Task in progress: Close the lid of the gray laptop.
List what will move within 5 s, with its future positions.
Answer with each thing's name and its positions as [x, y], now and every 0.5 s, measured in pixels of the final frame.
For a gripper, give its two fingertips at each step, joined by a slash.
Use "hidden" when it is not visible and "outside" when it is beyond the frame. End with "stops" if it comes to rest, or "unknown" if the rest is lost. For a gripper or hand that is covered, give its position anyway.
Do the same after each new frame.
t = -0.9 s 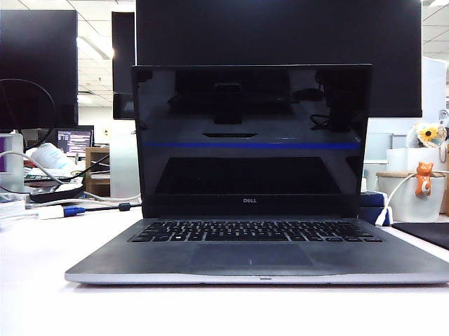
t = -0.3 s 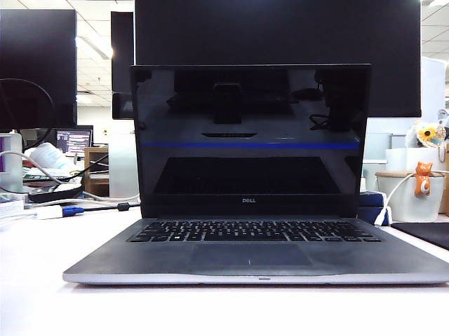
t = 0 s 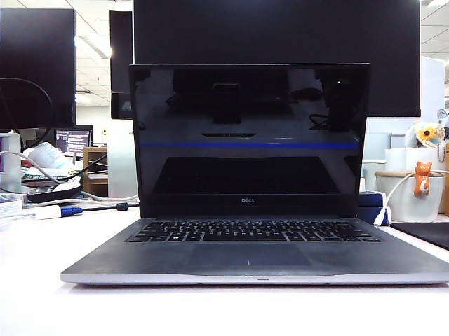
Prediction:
gray Dell laptop: [253, 178] [253, 178] [253, 178] [253, 178] [253, 178] [253, 178] [255, 177] [256, 186] [257, 223] [257, 249] [257, 249]
robot's left gripper: outside outside outside [131, 37]/[131, 37] [154, 66]/[154, 66] [193, 86]/[193, 86] [203, 111]/[203, 111] [216, 133]/[216, 133] [203, 184]/[203, 184] [204, 217]/[204, 217] [177, 161]/[177, 161]
robot's right gripper: outside outside outside [403, 3]/[403, 3] outside outside outside outside outside outside outside

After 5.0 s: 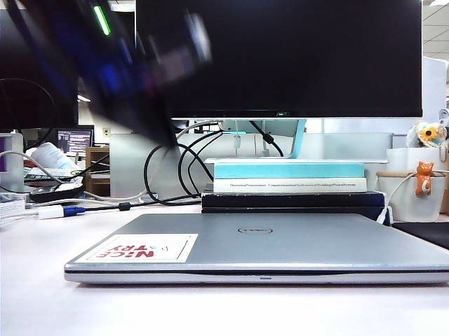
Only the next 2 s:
robot's left gripper: [179, 166]/[179, 166] [25, 45]/[25, 45] outside outside outside

